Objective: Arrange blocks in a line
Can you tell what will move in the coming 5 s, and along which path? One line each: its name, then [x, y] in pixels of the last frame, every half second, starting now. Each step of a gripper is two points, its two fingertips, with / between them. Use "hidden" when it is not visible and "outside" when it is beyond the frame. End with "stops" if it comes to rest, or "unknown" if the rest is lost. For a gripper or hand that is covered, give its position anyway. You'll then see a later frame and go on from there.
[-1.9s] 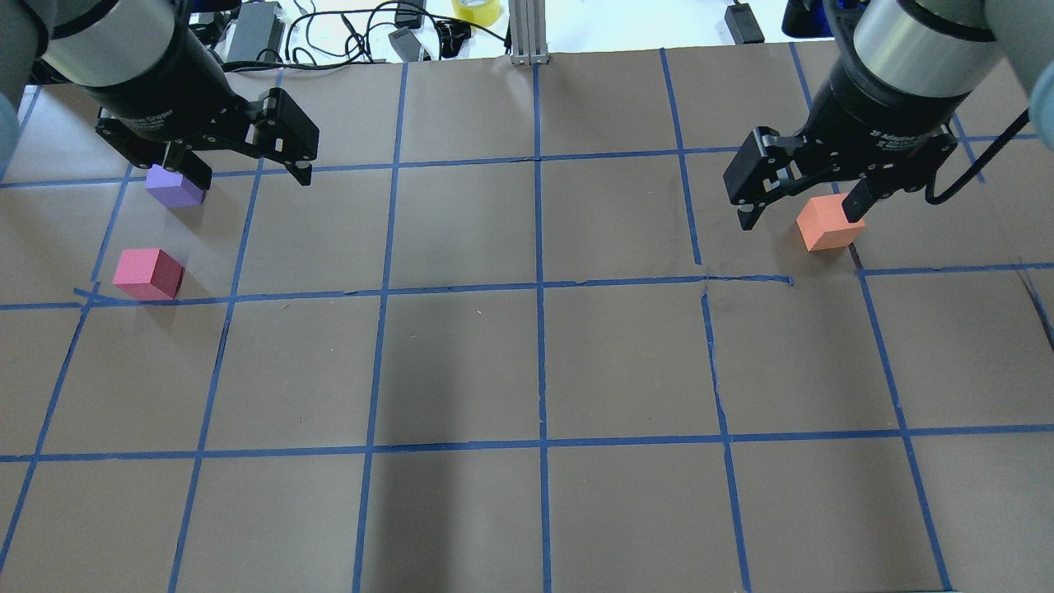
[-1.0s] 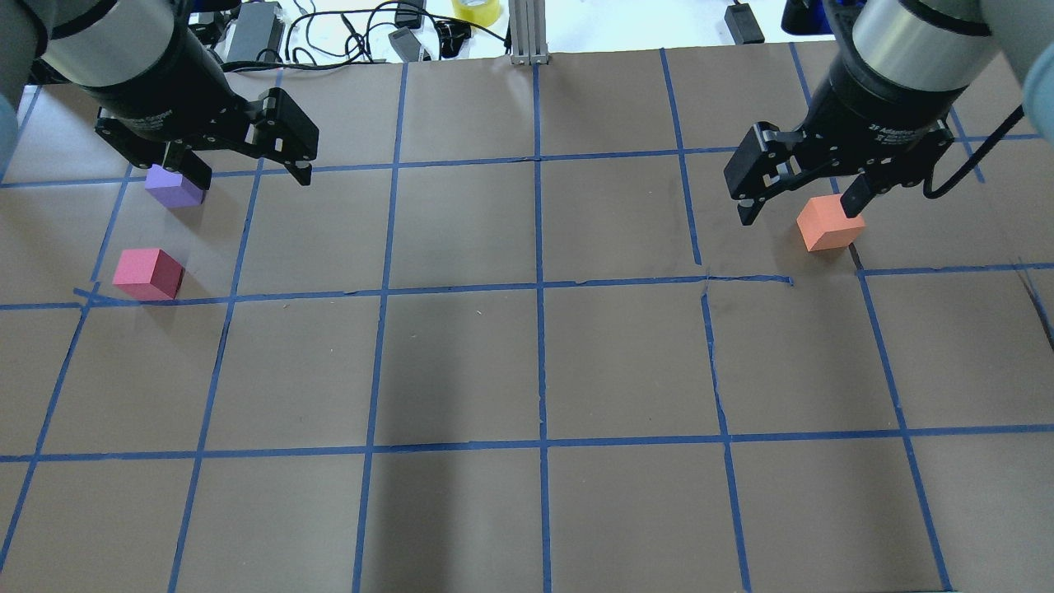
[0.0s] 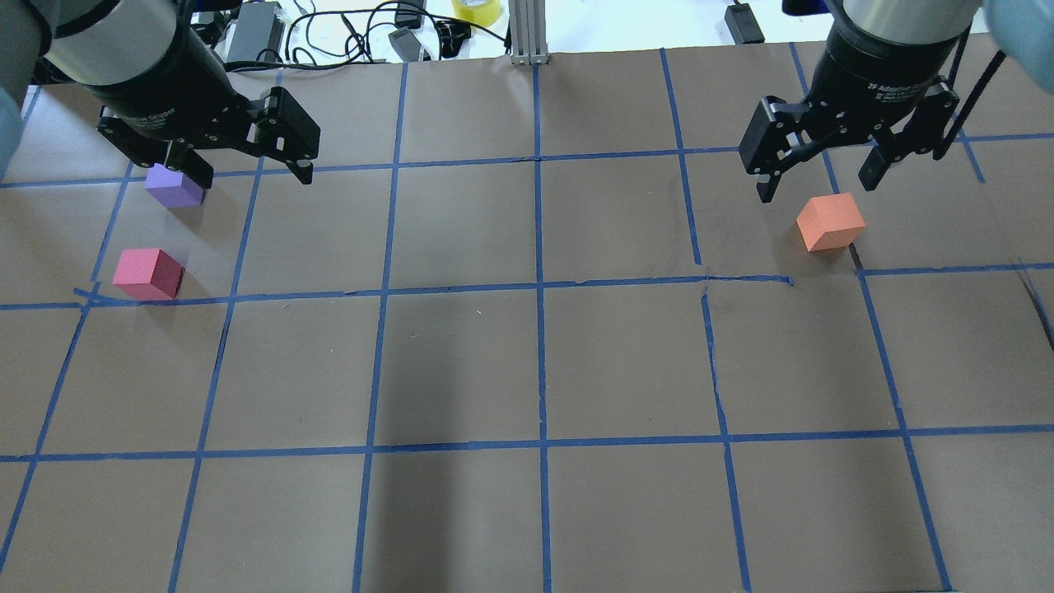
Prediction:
orange block: [830, 222] [830, 222] [830, 222] [830, 222] [830, 222] [830, 222] [830, 222] [833, 217] [807, 191] [695, 183] [601, 187]
robot's right gripper: [766, 195]/[860, 185] [759, 207]/[851, 199] [764, 193]/[849, 183] [811, 165]/[882, 149] [826, 175]/[888, 160] [815, 193]/[872, 180] [808, 213]/[861, 202] [812, 215]/[849, 208] [786, 188]/[822, 184] [670, 178]/[708, 175] [574, 180]/[608, 175]

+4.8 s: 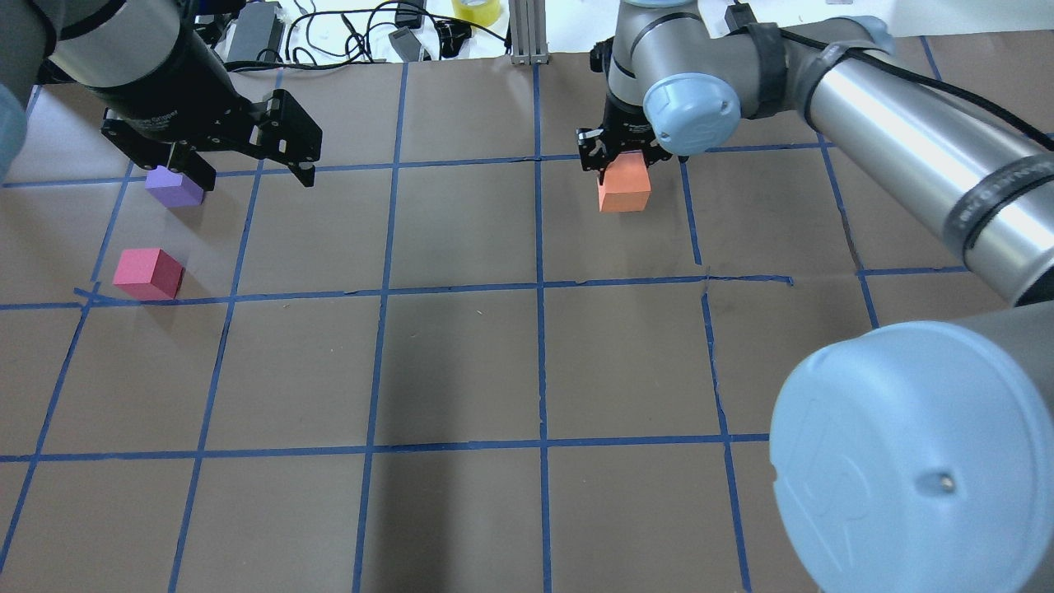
orange block: [624, 183] [554, 195] [532, 206] [516, 217] stops
robot's left gripper: [218, 184]/[308, 178] [219, 184]/[309, 178] [218, 184]/[308, 178] [218, 184]/[308, 178] [218, 184]/[308, 178] [219, 181]/[308, 175] [214, 180]/[303, 173] [287, 195]/[364, 188] [394, 195]/[459, 183] [463, 189]/[523, 179] [474, 204]/[530, 200]
robot's right gripper: [603, 179]/[638, 174] [533, 191]/[566, 185] [509, 208]/[541, 202] [500, 215]/[532, 210] [496, 217]/[530, 211] [482, 202]/[538, 196] [542, 138]/[610, 137] [642, 118]/[719, 111] [734, 153]/[815, 141] [750, 166]/[834, 152] [750, 162]/[837, 148]

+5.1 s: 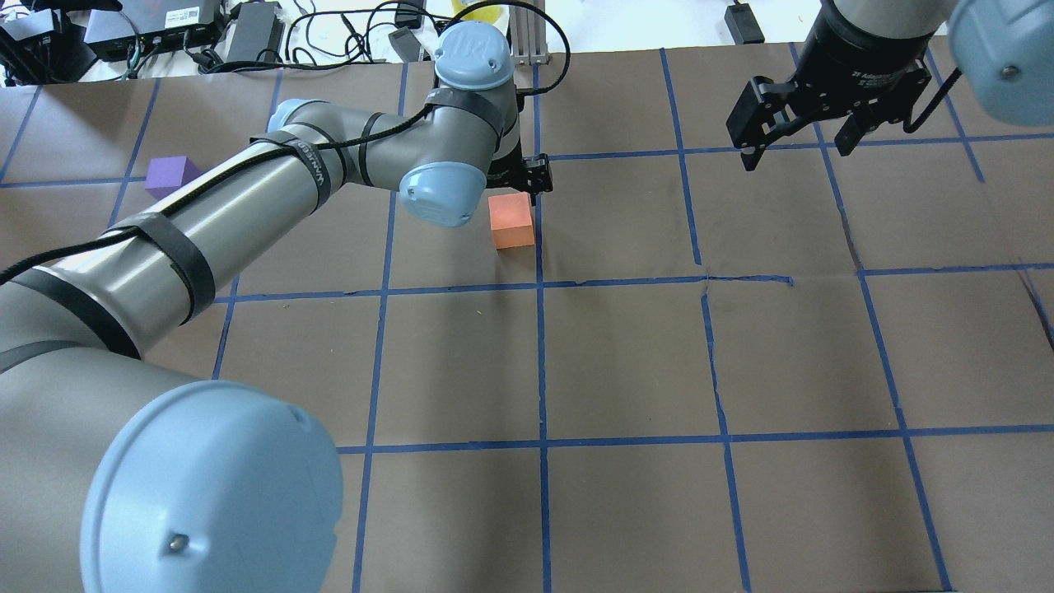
orange block: [512, 221] [512, 221] [512, 221] [512, 221] [487, 209] [421, 196] [272, 201] [179, 194] [149, 209] [148, 219] [157, 224]
robot's left gripper: [477, 204]/[533, 199] [488, 207]/[543, 200] [488, 218]/[542, 212] [492, 222]/[537, 217] [490, 217]/[523, 214] [410, 195]/[445, 191] [258, 204]/[293, 202] [160, 198]/[195, 197] [134, 215]/[167, 212] [138, 224]/[170, 221] [147, 223]/[178, 223]
robot's right gripper: [750, 162]/[837, 149] [749, 183]/[840, 180] [743, 188]/[834, 185] stops

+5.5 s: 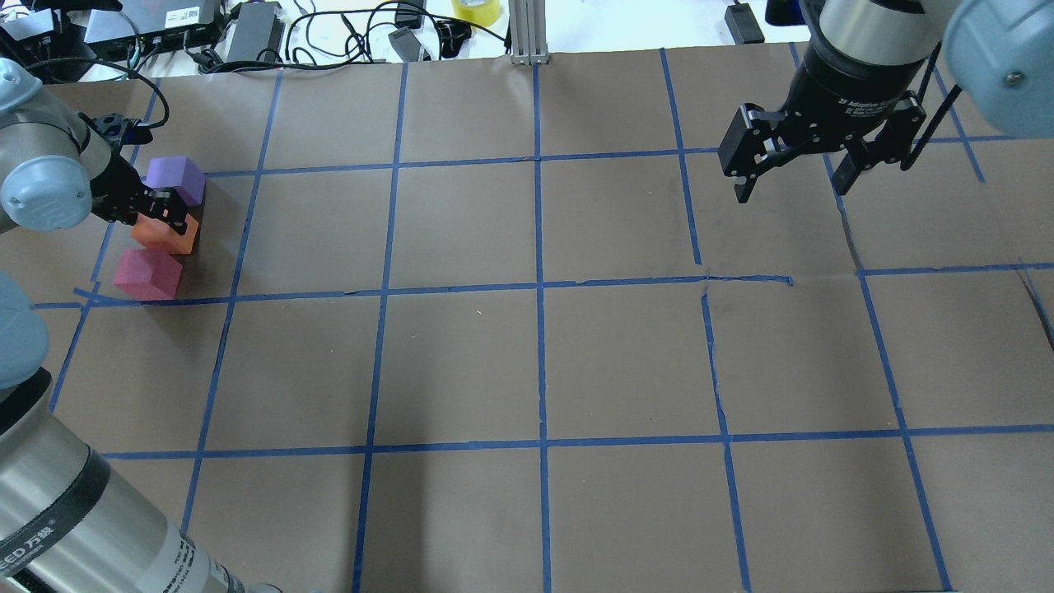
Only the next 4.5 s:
robot's left gripper: [155, 233]/[186, 233] [154, 235]/[185, 235] [153, 237]/[183, 237] [154, 237]/[184, 237] [146, 236]/[182, 236] [128, 220]/[181, 221] [118, 208]/[173, 207] [98, 205]/[165, 196] [253, 191]/[330, 172] [312, 180]/[394, 164]

